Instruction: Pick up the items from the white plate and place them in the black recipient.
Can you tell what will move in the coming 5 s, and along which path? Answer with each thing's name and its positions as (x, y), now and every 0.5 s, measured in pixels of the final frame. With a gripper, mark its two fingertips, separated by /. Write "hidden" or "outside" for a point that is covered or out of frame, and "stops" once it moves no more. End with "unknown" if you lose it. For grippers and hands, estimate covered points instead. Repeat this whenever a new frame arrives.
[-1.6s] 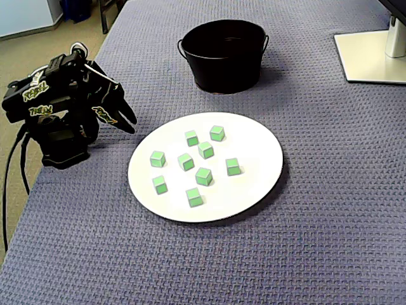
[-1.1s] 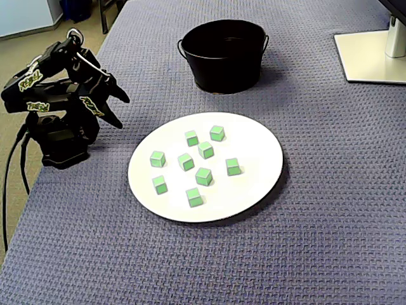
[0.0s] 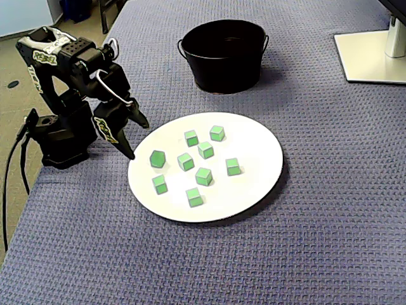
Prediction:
green cube: (158, 159) (158, 159) (158, 159) (158, 160) (165, 128) (181, 46) (206, 37) hidden hidden hidden hidden
gripper: (134, 161)/(151, 143) (151, 174)/(166, 155) (154, 175)/(162, 164) (159, 174)/(163, 167) (158, 164)/(159, 162) (174, 58)/(175, 56) (212, 45)/(213, 44) (215, 50)/(223, 36) (198, 63)/(225, 44) (164, 119)/(196, 114) (166, 141)/(193, 137)

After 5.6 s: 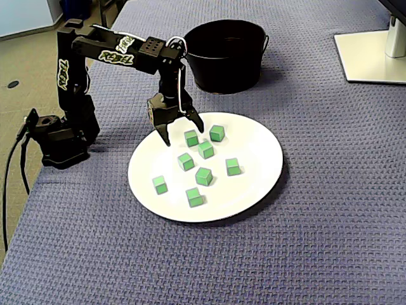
green cube: (192, 138) (186, 136) (176, 117) hidden hidden hidden hidden hidden hidden hidden hidden
green cube: (217, 133) (217, 133) (217, 133) (217, 133) (217, 133) (217, 133) (217, 133) (217, 133) (214, 133) (210, 123) (207, 47)
gripper: (168, 148)/(192, 144) (174, 148)/(181, 147) (167, 122)/(169, 121) outside (219, 43)/(220, 41) (217, 32)/(235, 14) (197, 103)/(224, 110) (197, 131)/(224, 143) (202, 135)/(216, 139) (202, 135)/(204, 136) (199, 24)/(200, 22)

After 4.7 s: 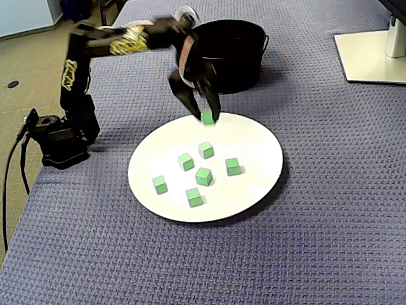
green cube: (208, 117) (206, 0) hidden hidden hidden hidden hidden hidden hidden hidden hidden
green cube: (160, 185) (160, 185) (160, 185) (160, 185) (160, 185) (160, 185) (160, 185) (160, 185) (160, 152) hidden (216, 37)
gripper: (200, 119)/(202, 120) (207, 3)/(208, 1) (225, 49)/(225, 48) (210, 40)/(207, 30) (153, 135)/(155, 123) (159, 192)/(161, 176) (167, 199)/(168, 184) (166, 196)/(167, 190) (159, 177)/(160, 175) (193, 17)/(194, 15) (218, 33)/(218, 31)

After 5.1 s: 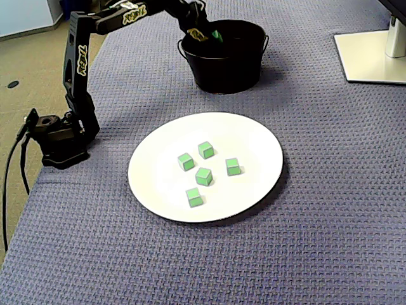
green cube: (216, 37) (226, 53) (228, 56) stops
green cube: (186, 161) (186, 161) (186, 161) (186, 161) (186, 161) (185, 161) (183, 146) (181, 111) (195, 44) (211, 13) (215, 31)
gripper: (220, 42)/(220, 40) (211, 39)/(208, 23) (184, 111)/(180, 96) (187, 157)/(182, 138) (190, 177)/(185, 157) (196, 171)/(192, 157) (193, 170)/(192, 168) (184, 132)/(184, 131) (198, 46)/(199, 44) (215, 15)/(216, 13) (224, 41)/(225, 39)

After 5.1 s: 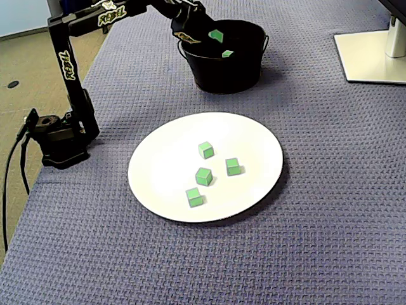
green cube: (206, 150) (206, 150) (206, 150) (206, 150) (206, 150) (205, 150) (201, 130) (197, 98) hidden hidden hidden
gripper: (220, 44)/(221, 42) (212, 56)/(216, 43) (198, 78)/(211, 64) (178, 131)/(203, 124) (185, 157)/(212, 148) (196, 158)/(215, 151) (197, 159)/(199, 158) (186, 46)/(188, 43) (207, 24)/(207, 22) (205, 52)/(212, 36) (166, 99)/(197, 88)

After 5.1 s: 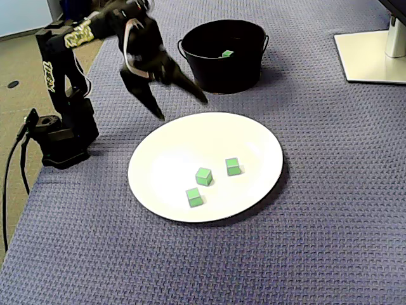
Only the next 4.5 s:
green cube: (204, 177) (204, 177) (204, 177) (203, 177) (199, 176) (188, 127) (186, 43) (201, 26) hidden hidden
gripper: (163, 117)/(195, 114) (173, 160)/(207, 176) (181, 177)/(207, 188) (183, 179)/(198, 184) (190, 180)/(198, 182) (184, 174)/(186, 175) (185, 12)/(186, 10) (215, 50)/(216, 47) (192, 62)/(196, 47) (178, 175)/(184, 156)

